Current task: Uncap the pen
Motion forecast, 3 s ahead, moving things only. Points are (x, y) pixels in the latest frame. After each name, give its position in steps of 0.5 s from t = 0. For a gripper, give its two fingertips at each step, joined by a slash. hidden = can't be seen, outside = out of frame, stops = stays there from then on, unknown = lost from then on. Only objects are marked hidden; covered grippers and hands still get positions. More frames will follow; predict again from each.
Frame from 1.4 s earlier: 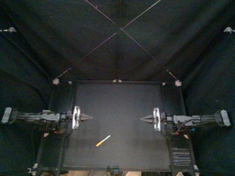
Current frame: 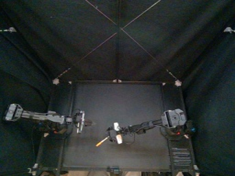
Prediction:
white pen with orange cap: (103, 141) (103, 141) (103, 141) (105, 134) (107, 126) (108, 123) (108, 121)
robot's left gripper: (93, 125)/(93, 125) (93, 125)/(93, 125) (93, 125)/(93, 125) (94, 121)/(93, 125) (99, 118)/(98, 126) (101, 117)/(100, 126) (100, 118)/(100, 123)
robot's right gripper: (111, 143)/(109, 134) (110, 143)/(109, 135) (110, 143)/(110, 137) (113, 139)/(113, 134) (115, 129)/(115, 124) (115, 127)/(115, 123) (115, 127)/(115, 122)

